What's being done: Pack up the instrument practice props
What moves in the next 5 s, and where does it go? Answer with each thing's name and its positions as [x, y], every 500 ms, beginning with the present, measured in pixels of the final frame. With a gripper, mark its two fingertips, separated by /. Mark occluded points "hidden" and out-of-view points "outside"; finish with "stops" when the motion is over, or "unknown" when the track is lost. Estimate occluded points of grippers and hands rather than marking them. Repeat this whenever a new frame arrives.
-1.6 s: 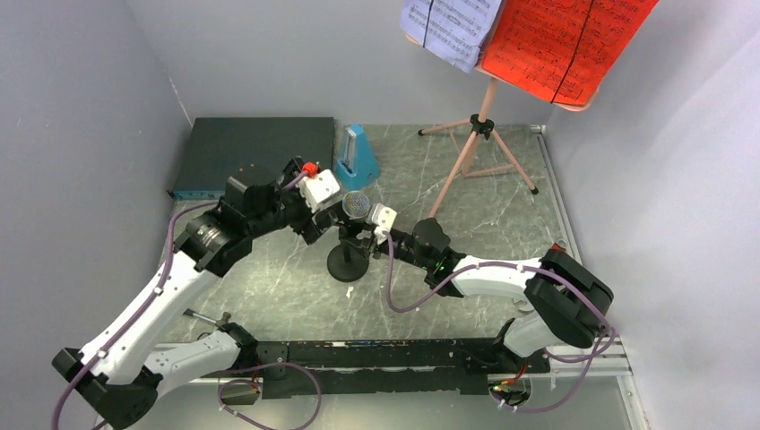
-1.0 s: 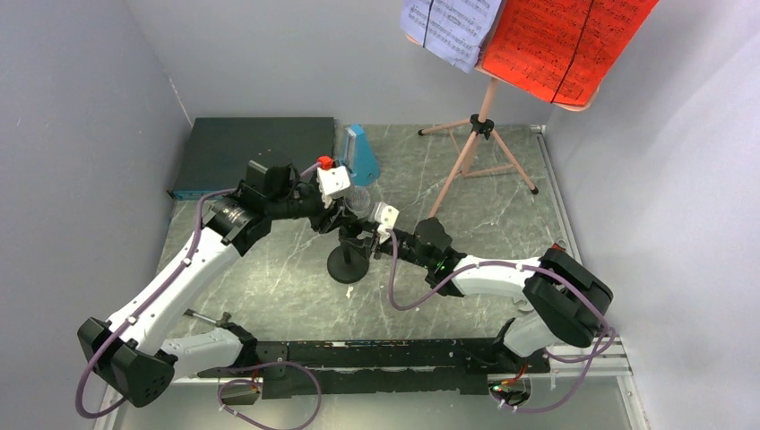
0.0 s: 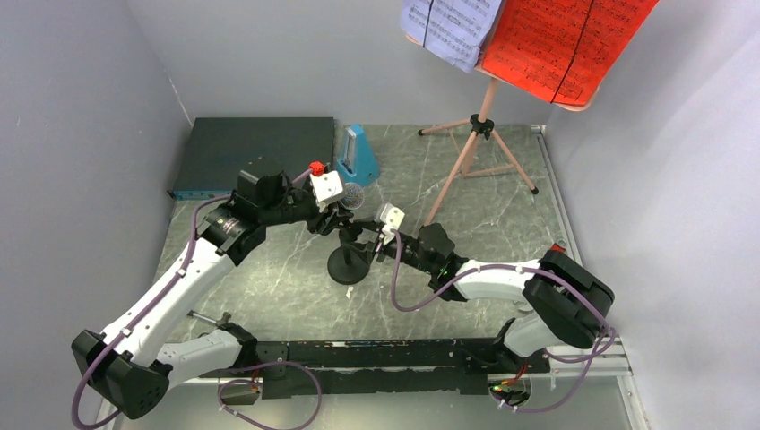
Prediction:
black handheld microphone: [337, 211] [337, 211] [335, 208] [318, 181] [291, 172] [262, 217] [249, 240] stops
robot's left gripper: [348, 199]/[353, 214] [347, 198]/[352, 213] [344, 197]/[350, 211] [324, 154]/[335, 166] [286, 158]/[300, 164] [249, 205]/[262, 207] [247, 228]/[262, 230] [243, 222]/[273, 225] [263, 201]/[296, 209] [298, 228]/[328, 241] [339, 232]/[362, 251]
robot's right gripper: [342, 241]/[352, 222] [342, 237]/[349, 224] [344, 239]/[351, 226] [347, 240]/[353, 227] [350, 241]/[357, 228] [352, 241]/[359, 228] [352, 241]/[359, 228] [351, 242]/[358, 227] [348, 253]/[365, 222] [365, 244]/[387, 211] [388, 240]/[415, 209]

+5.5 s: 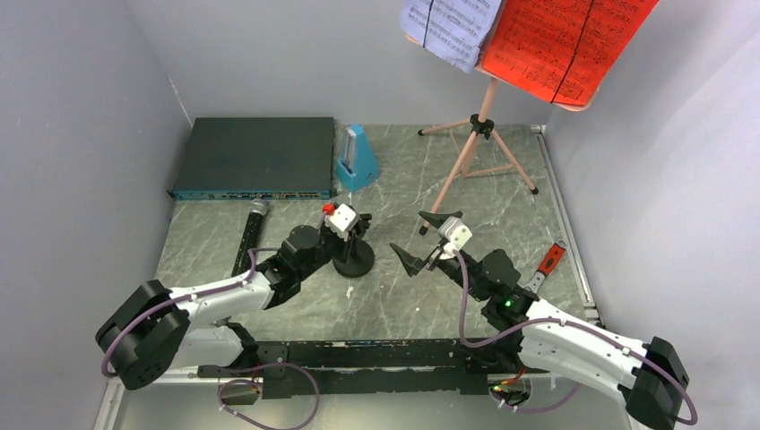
black round-base microphone stand: [354, 248] [316, 217] [257, 197] [212, 202] [222, 212] [229, 204] stops
robot's left gripper: [357, 228]/[362, 232] [341, 205]/[348, 210] [242, 168]/[251, 169] [189, 189]/[197, 186] [200, 193]/[214, 189] [175, 186]/[209, 172] [171, 170]/[210, 156] [234, 170]/[272, 172] [254, 170]/[291, 180] [257, 172]/[294, 183] [261, 173]/[298, 184]
robot's right gripper: [391, 242]/[418, 212] [390, 245]/[417, 215] [390, 246]/[417, 217] [389, 247]/[416, 218] [389, 248]/[416, 219] [389, 249]/[416, 221] [393, 238]/[422, 212] [413, 201]/[448, 187] [443, 160]/[478, 161] [456, 150]/[482, 154] [459, 153]/[467, 154]

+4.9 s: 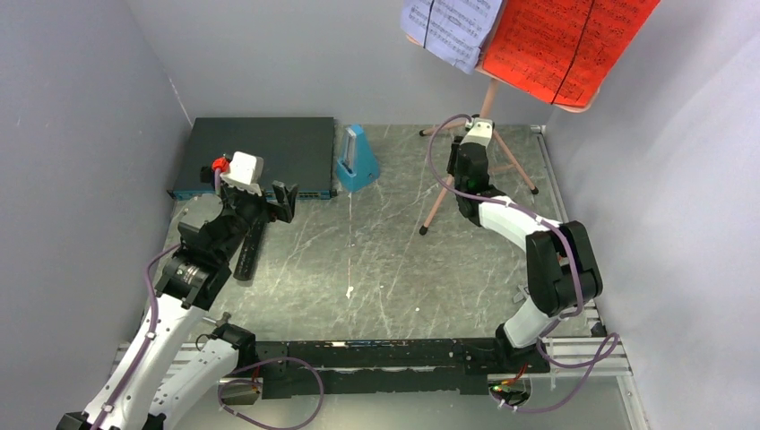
lavender sheet music page: [451, 27] [447, 31] [443, 35] [440, 38] [439, 38] [439, 38] [439, 38] [439, 38] [440, 38] [443, 34] [446, 35]
robot's left gripper: [261, 173]/[297, 184] [262, 173]/[299, 185] [266, 173]/[301, 185] [272, 175]/[307, 187] [299, 157]/[330, 171] [323, 113]/[353, 129] [346, 78]/[376, 97] [366, 54]/[394, 76] [397, 34]/[423, 59] [408, 30]/[432, 52] [428, 22]/[451, 49]
robot's right gripper: [458, 152]/[467, 154] [458, 161]/[465, 161] [452, 165]/[458, 165] [450, 164]/[456, 164] [444, 179]/[471, 177] [450, 178]/[479, 171] [451, 144]/[484, 131] [451, 111]/[486, 95] [463, 67]/[500, 56] [469, 55]/[497, 46] [471, 52]/[486, 46]

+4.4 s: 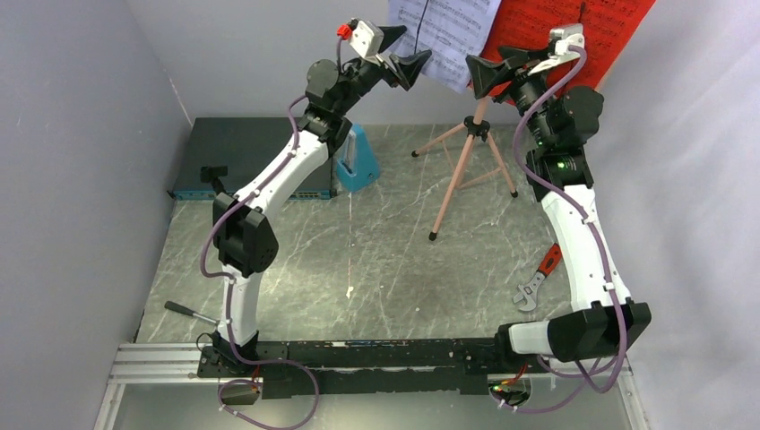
lavender sheet music page: [443, 34] [445, 35] [448, 35] [450, 37] [451, 36] [461, 29] [478, 22] [497, 27] [447, 90] [384, 159] [346, 212]
robot's left gripper: [407, 29]/[431, 52] [428, 23]/[452, 50] [424, 19]/[443, 38] [433, 26]/[433, 26] [428, 27]/[428, 27] [428, 26]/[428, 26] [426, 25]/[426, 25] [415, 24]/[433, 36] [353, 46]/[387, 64] [280, 108]/[323, 125] [249, 148]/[293, 162]
robot's right gripper: [469, 55]/[499, 46] [472, 52]/[487, 46] [467, 53]/[476, 50] [469, 48]/[470, 47] [464, 43]/[465, 43] [474, 21]/[474, 21] [489, 2]/[489, 2] [511, 29]/[511, 29] [464, 111]/[464, 110] [404, 186]/[404, 186] [359, 228]/[359, 228]

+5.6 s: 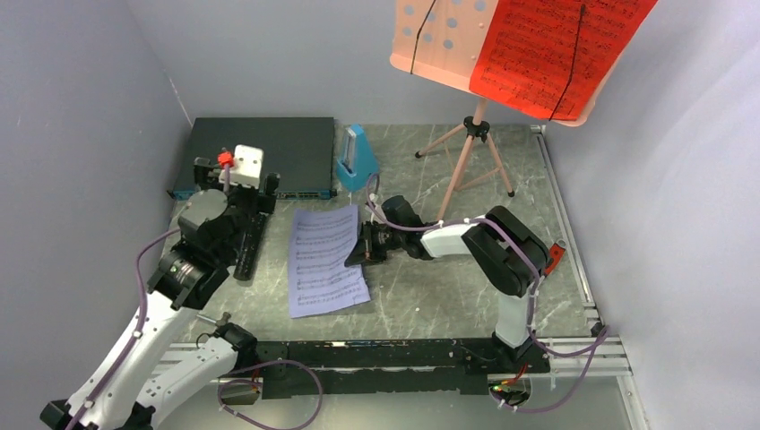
lavender sheet music page: [325, 260] [307, 259] [296, 259] stops
robot's left gripper: [222, 165]/[266, 174] [213, 165]/[258, 171] [213, 166]/[258, 172] [219, 165]/[263, 172] [237, 163]/[278, 173] [280, 137]/[317, 152] [361, 111]/[390, 130] [407, 61]/[435, 86] [435, 54]/[461, 79] [454, 60]/[479, 84] [457, 58]/[481, 80]
robot's right gripper: [345, 264]/[345, 264] [322, 256]/[322, 256] [312, 258]/[321, 263] [309, 260]/[321, 263] [318, 270]/[336, 265] [375, 205]/[402, 191] [461, 150]/[495, 142] [516, 118]/[558, 115] [565, 46]/[614, 46] [562, 38]/[593, 35] [567, 38]/[574, 38]

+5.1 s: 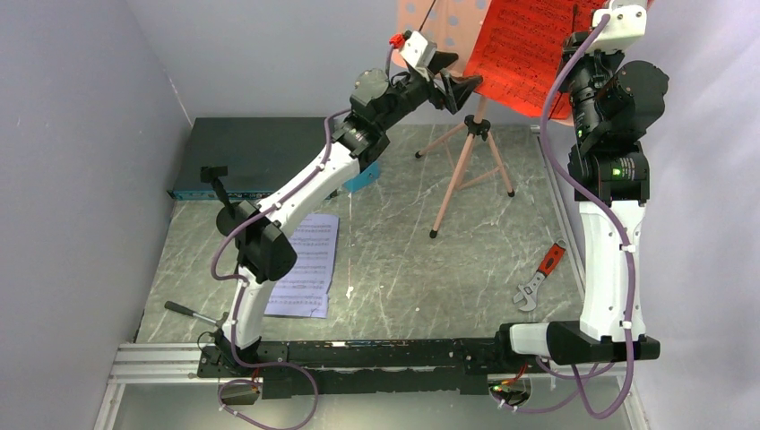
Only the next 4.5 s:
red sheet music page: [551, 50] [547, 50] [547, 50] [547, 51] [552, 53] [548, 55] [524, 68] [482, 95] [412, 153] [358, 189]
robot's left gripper: [458, 57]/[481, 78] [464, 60]/[485, 78] [480, 75]/[489, 84] [479, 79]/[490, 88] [483, 89]/[483, 89] [474, 76]/[474, 76] [446, 75]/[446, 75] [400, 97]/[400, 97] [350, 136]/[350, 136] [322, 170]/[322, 170]
robot's right gripper: [567, 38]/[574, 38] [564, 41]/[570, 41] [562, 42]/[564, 42] [561, 44]/[563, 43] [562, 46]/[564, 46] [561, 53]/[563, 53] [567, 54]/[569, 54] [565, 55]/[567, 54] [544, 65]/[565, 61] [517, 82]/[564, 72]

